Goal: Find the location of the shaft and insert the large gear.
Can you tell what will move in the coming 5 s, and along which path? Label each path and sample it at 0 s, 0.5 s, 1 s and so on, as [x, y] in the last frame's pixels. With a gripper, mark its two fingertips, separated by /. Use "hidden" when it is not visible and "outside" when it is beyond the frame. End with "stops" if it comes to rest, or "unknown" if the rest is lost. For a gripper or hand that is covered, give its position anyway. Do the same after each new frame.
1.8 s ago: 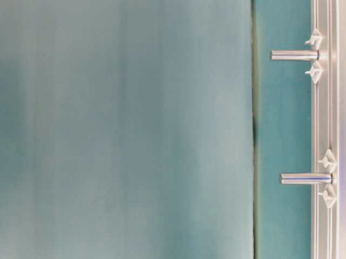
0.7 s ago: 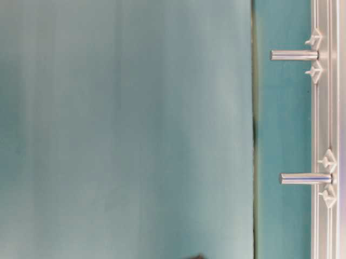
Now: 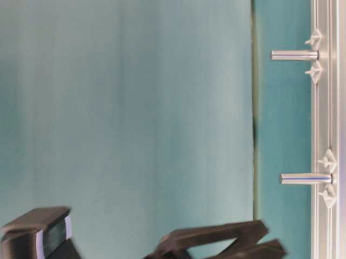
robot's left gripper: [245, 209]/[263, 232] [313, 191]/outside [340, 171]/outside outside outside outside outside outside outside outside outside

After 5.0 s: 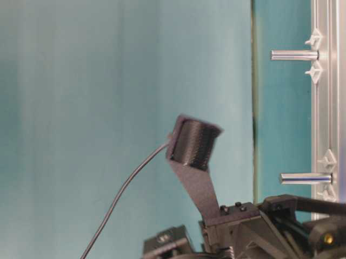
large blue gear: hidden [328, 161] [242, 89] [264, 52] [274, 48] [277, 45] [272, 53] [273, 52] [272, 53] stops
robot's left gripper: outside [287, 135]/[323, 149] [199, 73]/[222, 75] [221, 41]/[247, 38] [237, 38]/[266, 35] [234, 46]/[261, 42] [234, 59]/[259, 56] [240, 63]/[265, 59] [255, 81]/[279, 78] [254, 88]/[279, 88] [256, 79]/[280, 78]

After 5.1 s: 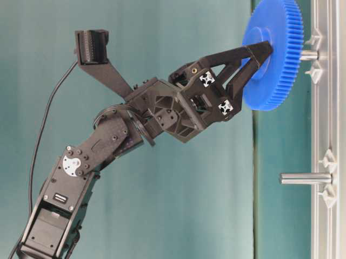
large blue gear: [272, 54] [271, 54] [270, 54] [270, 54] [270, 54] [275, 54] [291, 54] [306, 54] stops
robot's left gripper: [257, 83]/[282, 83] [255, 86]/[286, 87] [250, 87]/[279, 88] [243, 80]/[269, 81] [237, 68]/[264, 68] [238, 55]/[265, 52] [234, 52]/[260, 49] [235, 60]/[260, 57] [234, 60]/[259, 56] [215, 66]/[235, 56] [199, 82]/[213, 66]

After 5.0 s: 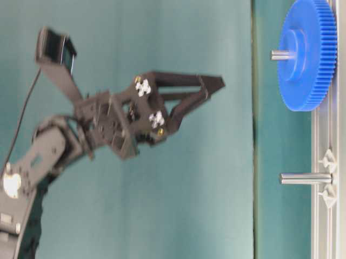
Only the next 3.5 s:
robot's left gripper: [199, 83]/[213, 68] [187, 112]/[197, 99] [179, 134]/[186, 124] [171, 146]/[175, 139] [163, 168]/[162, 165] [159, 171]/[157, 170] [151, 177]/[148, 177] [152, 177]/[149, 178]

